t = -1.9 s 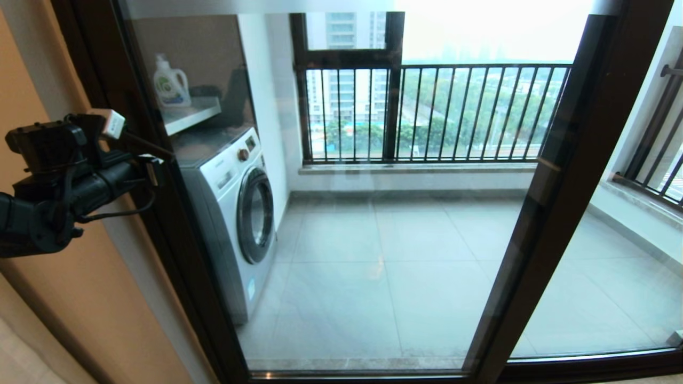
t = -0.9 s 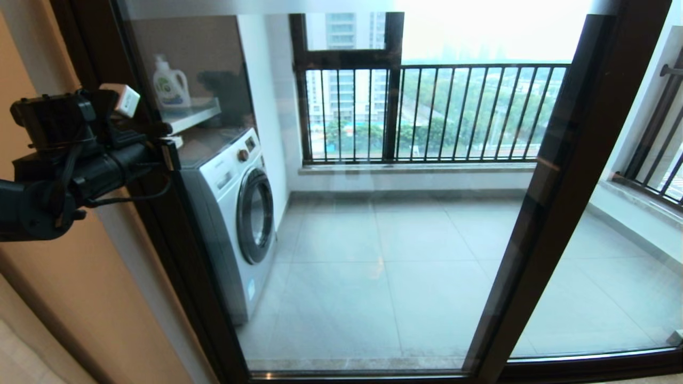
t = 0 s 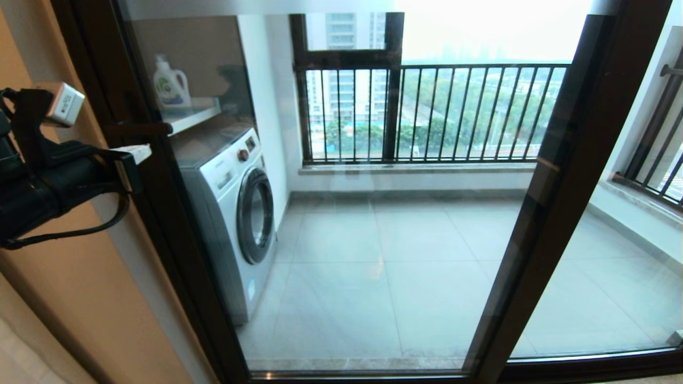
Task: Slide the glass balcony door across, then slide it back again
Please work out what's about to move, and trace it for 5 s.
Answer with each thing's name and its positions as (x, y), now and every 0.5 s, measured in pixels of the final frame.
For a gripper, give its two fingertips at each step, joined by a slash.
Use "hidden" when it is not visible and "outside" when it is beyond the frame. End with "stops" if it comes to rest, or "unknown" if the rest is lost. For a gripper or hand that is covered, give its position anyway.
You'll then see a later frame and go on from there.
left gripper: (150, 148)/(143, 145) (145, 112)/(139, 111) (178, 112)/(171, 109) (169, 120)/(161, 117) (169, 151)/(161, 148) (164, 159)/(156, 156) (159, 167)/(151, 163) (154, 170)/(147, 167) (150, 171)/(143, 168) (147, 172)/(139, 169) (148, 164)/(141, 161)

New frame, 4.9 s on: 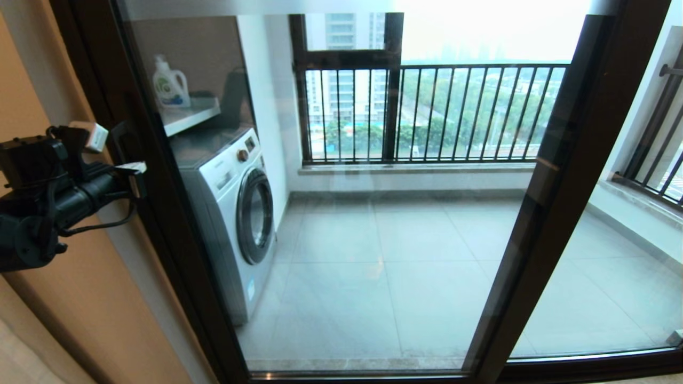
left gripper: (146, 165)/(139, 162) (159, 155)/(152, 152) (127, 134)/(120, 133) (109, 136)/(102, 135) (100, 137)/(94, 136) (116, 141)/(109, 139) stops

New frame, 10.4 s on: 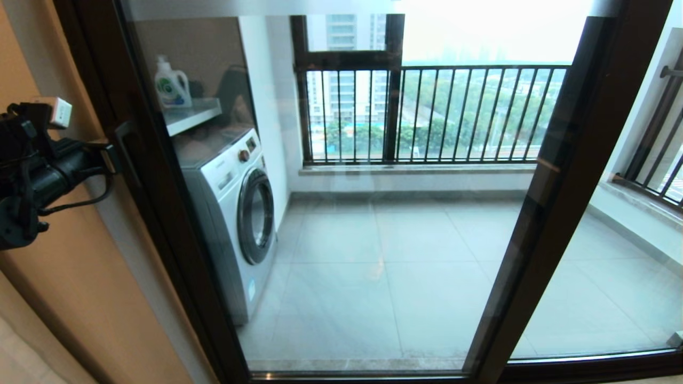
dark-framed sliding glass door: (366, 179) (366, 179) (366, 179) (366, 179) (366, 179) (368, 179) (379, 180) (389, 180) (405, 181) (433, 182) (454, 183)
left gripper: (118, 146)/(112, 144) (112, 148)/(105, 146) (122, 145)/(115, 143) (125, 145)/(119, 143) (126, 145)/(120, 143) (128, 145)/(121, 143) (138, 145)/(131, 143) (148, 145)/(141, 143) (164, 144)/(157, 142) (194, 138)/(187, 136) (214, 129)/(207, 128)

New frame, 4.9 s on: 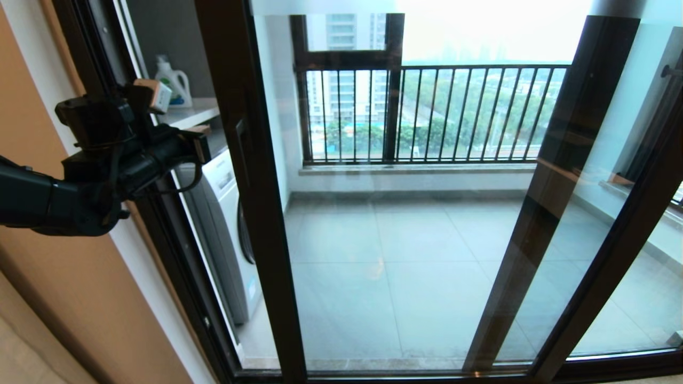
dark-framed sliding glass door: (452, 182) (462, 183) (478, 185) (509, 188) (538, 192) (555, 195) (568, 198) (581, 200) stops
left gripper: (210, 129)/(204, 128) (237, 126)/(231, 125) (266, 121)/(260, 120) (323, 130)/(316, 129) (344, 137)/(337, 135) outside outside outside outside outside outside

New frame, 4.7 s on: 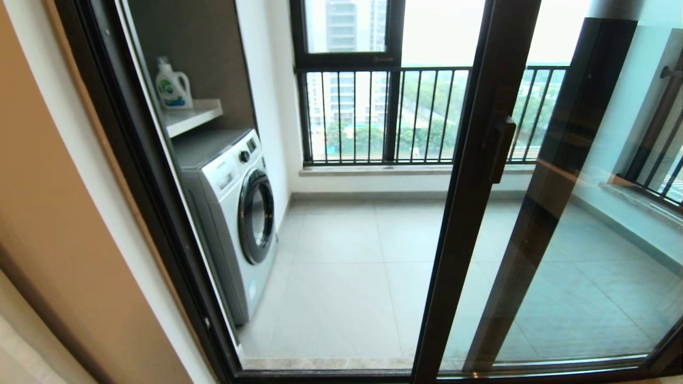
dark-framed sliding glass door: (582, 201) (582, 201) (582, 201) (582, 201) (582, 201) (582, 201) (582, 201) (585, 201) (590, 203) (596, 204) (609, 209)
right gripper: outside outside outside outside (521, 139)/(527, 137) (502, 134)/(508, 131) (476, 127)/(483, 124) (479, 124)/(486, 122) (492, 123)/(499, 121) (508, 123)/(514, 121) (544, 124)/(551, 122)

